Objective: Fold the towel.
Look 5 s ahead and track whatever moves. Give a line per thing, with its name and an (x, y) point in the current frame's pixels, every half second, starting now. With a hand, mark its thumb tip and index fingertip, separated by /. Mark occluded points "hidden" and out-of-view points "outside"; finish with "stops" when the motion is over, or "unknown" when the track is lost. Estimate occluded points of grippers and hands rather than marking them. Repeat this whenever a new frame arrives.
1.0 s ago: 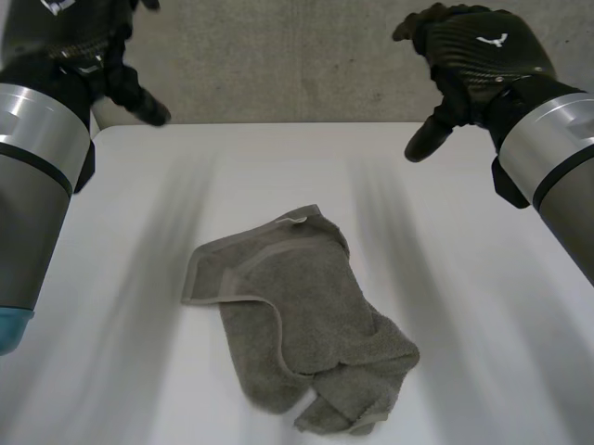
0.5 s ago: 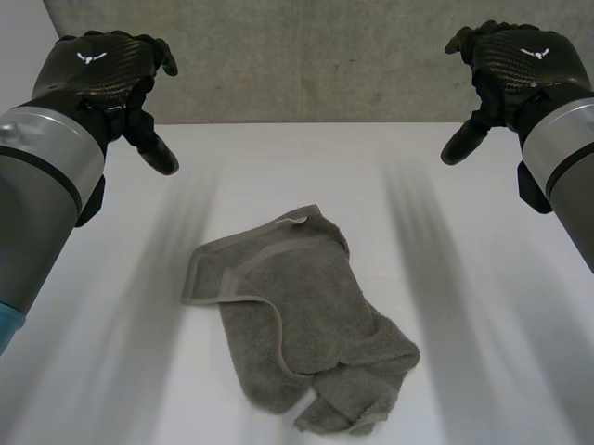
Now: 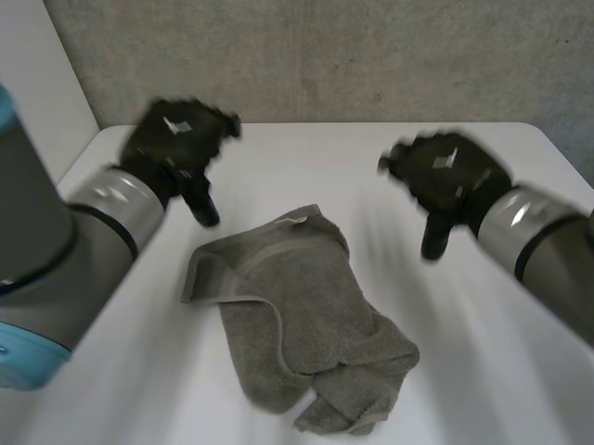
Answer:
gray towel: (302, 320) (302, 320) (325, 293) (334, 283) (331, 281) (324, 271) (312, 235) (325, 233) (343, 289) (329, 266) (326, 223)
left black-gloved robot hand: (212, 222)/(237, 133) (251, 349)/(295, 299) (256, 321)/(296, 262) (269, 310)/(307, 242) (292, 331)/(329, 271) (283, 302)/(315, 243) (256, 215)/(274, 157) (224, 203)/(237, 151) (230, 275)/(241, 235) (204, 231)/(214, 193) (196, 179)/(202, 143)
right black-gloved robot hand: (430, 256)/(381, 167) (386, 370)/(353, 313) (397, 294)/(371, 235) (427, 271)/(396, 199) (428, 356)/(390, 287) (378, 339)/(357, 273) (387, 226)/(369, 191) (468, 181)/(440, 137) (450, 305)/(414, 225) (427, 343)/(391, 262) (448, 230)/(420, 169)

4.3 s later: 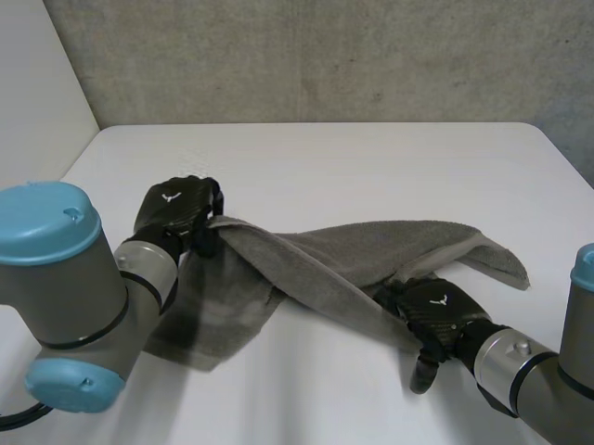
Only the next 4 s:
gray towel: (329, 283) (327, 240) (325, 198) (323, 156) (308, 188) (293, 220) (296, 224) (301, 196) (313, 233)
left black-gloved robot hand: (208, 251)/(218, 213) (199, 200)/(207, 163) (191, 148)/(195, 113) (182, 96)/(184, 63) (182, 179)/(190, 145) (183, 262)/(196, 227) (160, 268)/(174, 228) (107, 218)/(120, 166) (104, 236)/(122, 183)
right black-gloved robot hand: (419, 388)/(380, 299) (439, 275)/(409, 206) (460, 163)/(438, 113) (481, 51)/(467, 20) (474, 159)/(454, 121) (467, 267)/(442, 222) (476, 282)/(454, 238) (517, 217)/(491, 168) (526, 212)/(492, 166)

